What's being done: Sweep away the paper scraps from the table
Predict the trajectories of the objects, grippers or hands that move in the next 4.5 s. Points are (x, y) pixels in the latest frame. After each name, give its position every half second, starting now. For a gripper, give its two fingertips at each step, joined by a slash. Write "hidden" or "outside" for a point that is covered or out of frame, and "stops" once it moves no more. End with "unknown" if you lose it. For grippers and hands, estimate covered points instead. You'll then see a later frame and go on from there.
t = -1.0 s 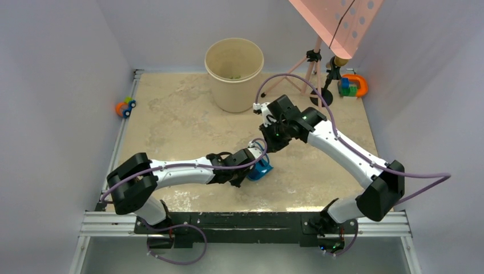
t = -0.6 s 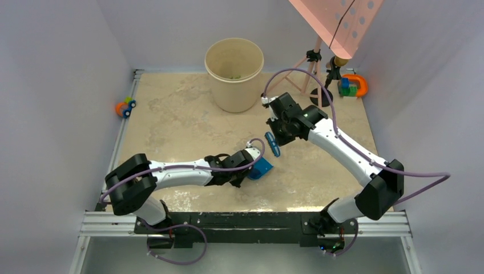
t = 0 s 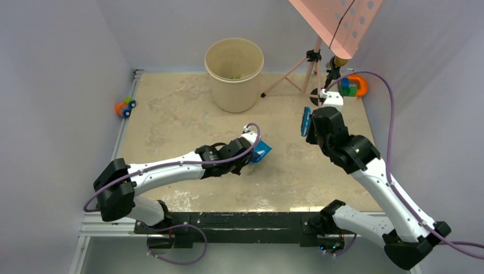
blue dustpan: (258, 153) (261, 105) (256, 71) (244, 50) (240, 47) (232, 95) (224, 139) (219, 140) (216, 142) (216, 142)
blue hand brush: (307, 123) (311, 125) (311, 126) (308, 128) (300, 131) (280, 136) (269, 133) (272, 124) (290, 130) (290, 130)
colored paper scraps: hidden (256, 89) (258, 76) hidden (222, 76) hidden hidden hidden hidden hidden
robot's left gripper: (237, 161)/(240, 163) (240, 119)/(244, 120) (245, 81)/(248, 81) (243, 67)/(242, 63) (241, 58)/(240, 54) (224, 116)/(227, 115) (213, 158)/(217, 159) (198, 142)/(220, 141) (175, 141)/(199, 139) (138, 139)/(164, 135)
robot's right gripper: (310, 128)/(311, 128) (316, 133)/(317, 133) (317, 133)/(317, 133) (314, 136)/(314, 136) (308, 139)/(309, 139) (288, 144)/(288, 144) (278, 157)/(278, 157) (270, 113)/(287, 118) (297, 125)/(317, 126) (346, 120)/(368, 122)

